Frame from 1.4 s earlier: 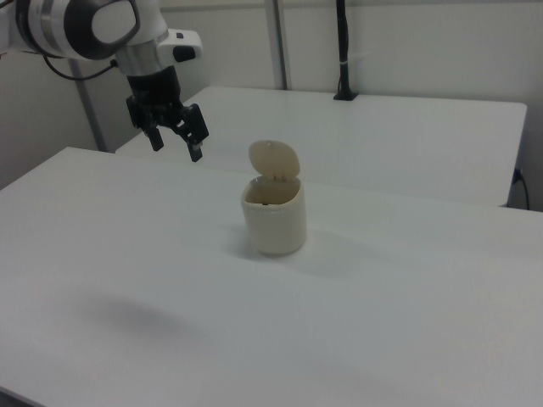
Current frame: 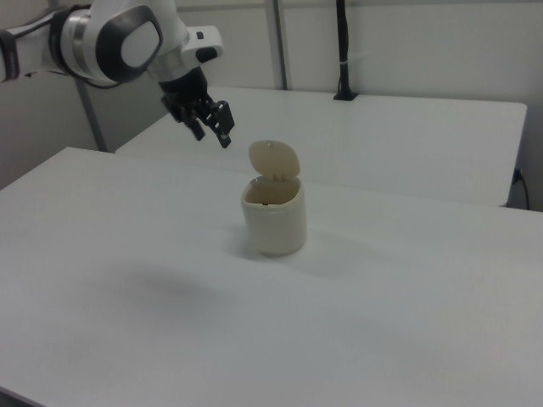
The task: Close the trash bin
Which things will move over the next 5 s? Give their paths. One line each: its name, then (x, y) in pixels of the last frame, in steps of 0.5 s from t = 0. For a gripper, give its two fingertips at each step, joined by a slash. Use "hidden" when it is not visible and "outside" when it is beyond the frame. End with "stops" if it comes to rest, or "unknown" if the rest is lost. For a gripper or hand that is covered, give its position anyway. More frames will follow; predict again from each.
cream trash bin lid: (274, 159) (274, 159) (274, 159) (274, 159) (274, 160) (274, 162) (272, 169) (272, 177) (272, 184) (271, 189) (271, 189)
gripper: (227, 144)/(202, 138) (240, 124)/(240, 124) (266, 116)/(266, 116) (273, 127)/(273, 126) (274, 135)/(274, 135) (273, 143)/(273, 142) (271, 158)/(271, 158) (270, 177)/(270, 177) (270, 197)/(270, 197) (271, 193)/(271, 193) (243, 159)/(242, 158)

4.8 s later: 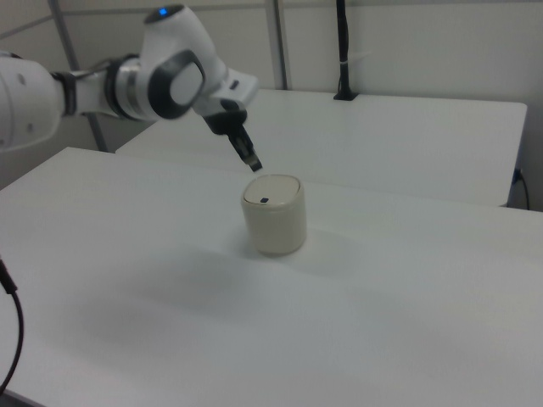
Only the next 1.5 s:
gripper: (260, 169)/(259, 169) (205, 153)/(199, 142) (180, 158)/(160, 143) (197, 159)/(163, 152)

